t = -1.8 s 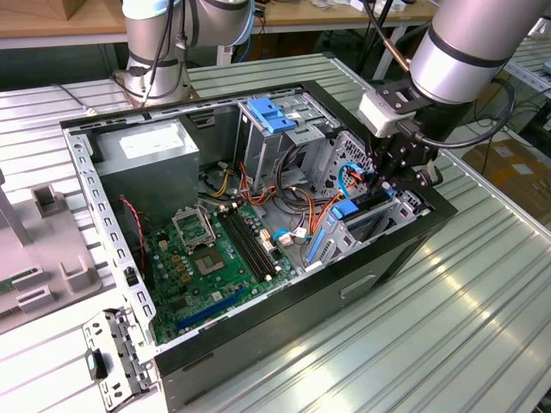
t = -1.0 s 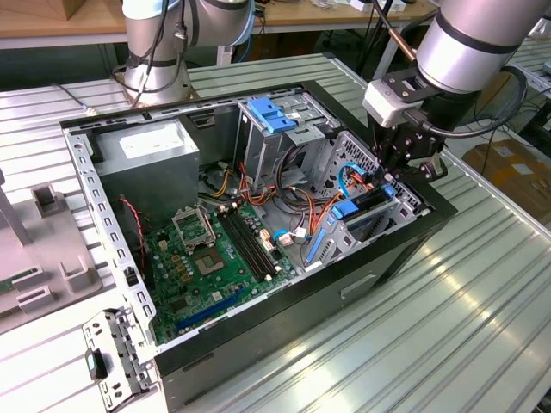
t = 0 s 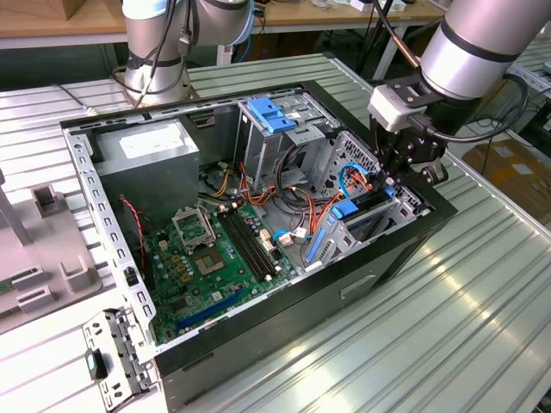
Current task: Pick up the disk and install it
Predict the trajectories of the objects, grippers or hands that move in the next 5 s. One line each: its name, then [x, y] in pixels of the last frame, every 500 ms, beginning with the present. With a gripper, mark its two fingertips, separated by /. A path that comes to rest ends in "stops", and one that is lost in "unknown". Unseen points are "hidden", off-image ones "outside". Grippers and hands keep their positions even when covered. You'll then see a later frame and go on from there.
gripper: [381, 185]/[381, 185] [381, 186]/[381, 187] [381, 187]/[381, 187] [382, 185]/[382, 186] [383, 184]/[384, 185] [389, 178]/[389, 179] [393, 174]/[394, 175] [398, 170]/[398, 170] stops

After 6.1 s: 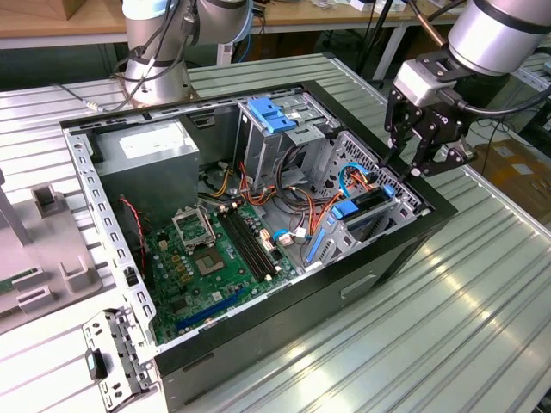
gripper: [392, 161]/[406, 178] [393, 158]/[407, 175] [391, 158]/[406, 174] [386, 159]/[400, 176] [380, 160]/[394, 177] [378, 161]/[391, 179] [374, 164]/[388, 181] [373, 166]/[387, 184] [373, 169]/[386, 187] stops

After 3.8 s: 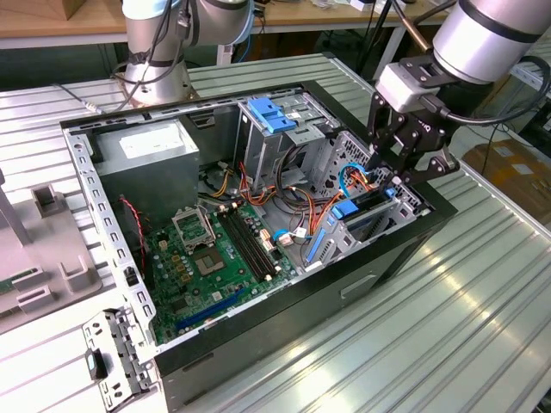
gripper: [373, 168]/[387, 186] [373, 170]/[386, 188] [373, 170]/[386, 188] [378, 177]/[380, 181] [378, 177]/[380, 181] [378, 178]/[380, 181] [378, 181]/[380, 185] [378, 183]/[380, 187] stops

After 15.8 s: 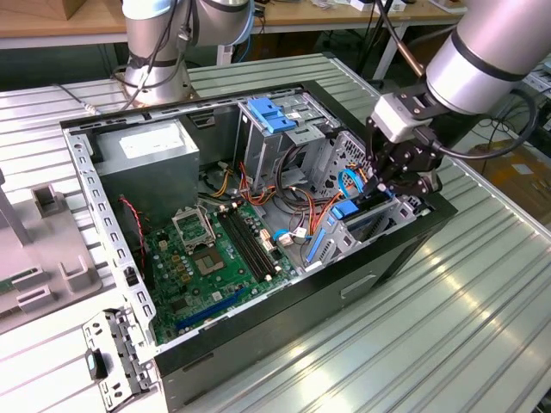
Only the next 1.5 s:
gripper: [373, 189]/[373, 189] [378, 184]/[378, 184] [384, 177]/[384, 178] [391, 170]/[391, 170]

